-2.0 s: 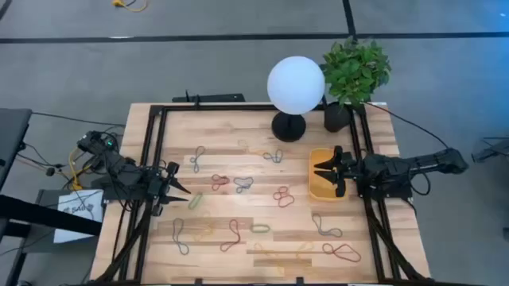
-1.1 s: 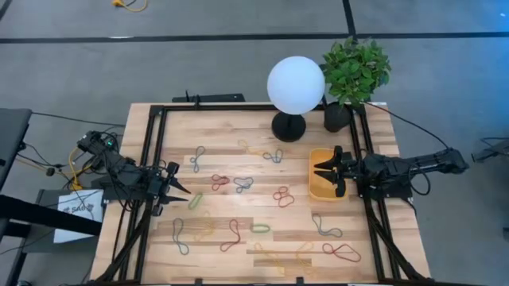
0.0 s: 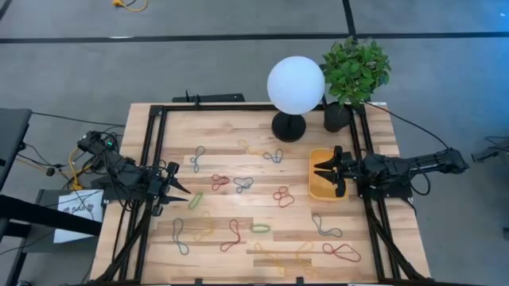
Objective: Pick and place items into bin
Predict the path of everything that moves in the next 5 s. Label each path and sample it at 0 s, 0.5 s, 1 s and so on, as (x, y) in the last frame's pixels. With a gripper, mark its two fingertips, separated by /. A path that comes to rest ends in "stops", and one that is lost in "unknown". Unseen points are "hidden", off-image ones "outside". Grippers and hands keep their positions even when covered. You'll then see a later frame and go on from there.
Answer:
robot's right gripper: (314, 172)/(314, 167) (314, 172)/(314, 167) (314, 172)/(314, 167) (314, 172)/(314, 167) (314, 172)/(314, 167) (315, 162)/(316, 157) (305, 174)/(305, 168) (294, 234)/(293, 227) (320, 234)/(323, 229) (323, 243)/(325, 237) (326, 245)/(328, 239)

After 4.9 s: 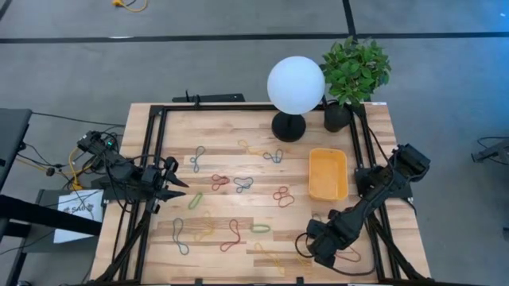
robot's left gripper: (188, 188)/(186, 194) (188, 188)/(186, 194) (188, 188)/(186, 194) (189, 188)/(186, 194) (188, 188)/(186, 194) (189, 187)/(186, 193) (189, 187)/(186, 193) (189, 187)/(186, 193) (189, 187)/(186, 193) (189, 188)/(186, 194) (189, 168)/(189, 173)
robot's right gripper: (327, 246)/(328, 240) (323, 240)/(325, 234) (325, 235)/(327, 230) (326, 233)/(328, 227) (325, 231)/(325, 231) (325, 216)/(325, 216) (331, 175)/(331, 175) (330, 169)/(330, 169) (330, 164)/(332, 161) (319, 167)/(323, 163) (283, 160)/(286, 156)

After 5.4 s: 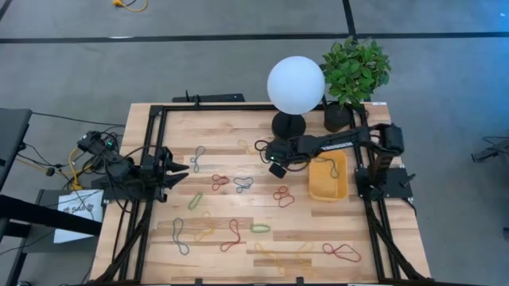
robot's left gripper: (189, 168)/(189, 174) (190, 169)/(190, 174) (190, 169)/(190, 175) (191, 170)/(191, 176) (191, 170)/(191, 176) (191, 170)/(191, 176) (191, 170)/(191, 176) (191, 170)/(191, 176) (193, 173)/(192, 177) (183, 147)/(184, 151) (189, 150)/(192, 154)
robot's right gripper: (282, 156)/(284, 153) (277, 159)/(279, 155) (277, 163)/(277, 162) (305, 152)/(305, 152) (331, 149)/(331, 149) (335, 159)/(335, 159) (329, 163)/(332, 160) (326, 162)/(331, 158) (327, 158)/(332, 153) (324, 189)/(324, 180) (343, 166)/(342, 159)

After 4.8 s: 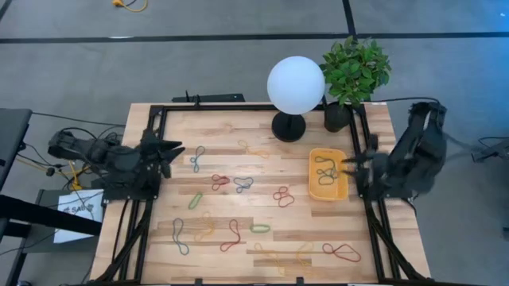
blue rubber band: (197, 159) (197, 159) (197, 159) (197, 159) (211, 159) (245, 161) (269, 167) (276, 175) stops
robot's left gripper: (183, 143)/(186, 147) (191, 157)/(195, 160) (193, 160)/(197, 162) (195, 160)/(199, 162) (200, 159)/(200, 159) (249, 154)/(249, 154) (268, 162)/(268, 162) (276, 173)/(276, 173) stops
robot's right gripper: (341, 169)/(341, 160) (336, 160)/(337, 154) (333, 160)/(335, 155) (333, 160)/(335, 155) (333, 160)/(335, 155) (333, 160)/(335, 155) (332, 161)/(334, 156) (313, 177)/(314, 171) (290, 178)/(293, 170) (274, 180)/(276, 172) (273, 174)/(273, 173)

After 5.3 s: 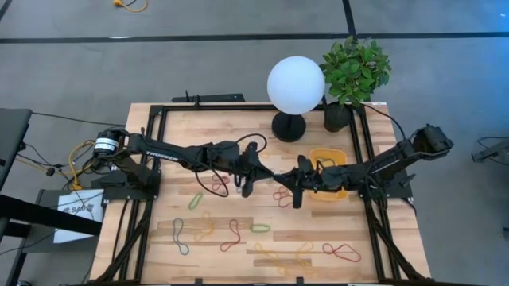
blue rubber band: (273, 176) (303, 166) (319, 162) hidden hidden hidden (324, 167) stops
blue rubber band: (243, 184) (243, 184) (243, 184) (243, 184) (243, 184) (243, 184) (243, 184) (243, 184) (243, 184) (247, 184) (259, 189)
robot's left gripper: (273, 175)/(273, 177) (265, 174)/(264, 178) (232, 169)/(232, 174) (223, 175)/(224, 180) (222, 174)/(223, 179) (197, 157)/(198, 161) (206, 181)/(207, 185) (228, 184)/(229, 188) (248, 186)/(249, 189) (248, 183)/(249, 185) (270, 184)/(270, 184)
robot's right gripper: (273, 177)/(273, 177) (298, 160)/(298, 160) (324, 156)/(324, 156) (326, 164)/(326, 164) (324, 165)/(328, 164) (317, 159)/(320, 156) (316, 175)/(318, 171) (302, 184)/(304, 181) (302, 185)/(304, 181) (301, 184)/(303, 180) (287, 182)/(290, 178)

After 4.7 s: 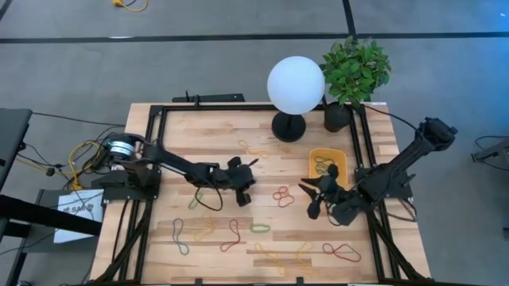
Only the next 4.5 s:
blue rubber band: (250, 184) (265, 193) (268, 196) (270, 195) (273, 193) (277, 190) (294, 178) (318, 166) (325, 165) (326, 166)
robot's left gripper: (256, 182)/(256, 182) (271, 191)/(271, 191) (269, 197)/(269, 197) (269, 197)/(269, 197) (272, 197)/(272, 197) (271, 195)/(271, 198) (264, 197)/(264, 201) (268, 196)/(267, 200) (269, 190)/(269, 194) (261, 184)/(261, 189)
robot's right gripper: (298, 184)/(301, 180) (277, 192)/(278, 187) (273, 196)/(274, 191) (272, 198)/(272, 193) (272, 197)/(272, 193) (273, 192)/(273, 192) (296, 167)/(296, 167) (327, 149)/(327, 149) (334, 160)/(334, 159) (328, 163)/(333, 159)

